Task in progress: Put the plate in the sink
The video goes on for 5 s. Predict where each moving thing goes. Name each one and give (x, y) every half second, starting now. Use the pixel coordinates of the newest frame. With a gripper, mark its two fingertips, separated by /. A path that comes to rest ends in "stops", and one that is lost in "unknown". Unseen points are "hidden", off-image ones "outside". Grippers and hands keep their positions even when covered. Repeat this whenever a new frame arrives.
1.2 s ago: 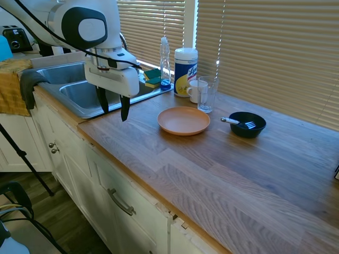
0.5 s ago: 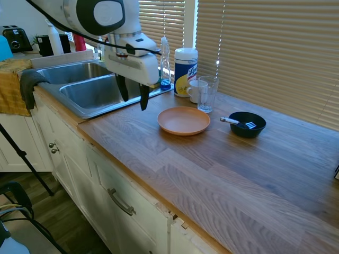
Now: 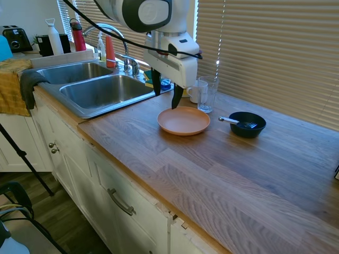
orange plate: (183, 121) (183, 121) (183, 121) (183, 120) (182, 119) (180, 117) (180, 115) (170, 105) (136, 85) (118, 85) (113, 98)
gripper: (174, 106)/(159, 95) (192, 122)/(179, 109) (197, 135)/(185, 120) (199, 137)/(188, 121) (199, 134)/(192, 123) (196, 130)/(194, 127) (195, 125)/(195, 125) (187, 111)/(187, 111) (151, 79)/(151, 79) (129, 80)/(129, 80) (122, 96)/(122, 96)

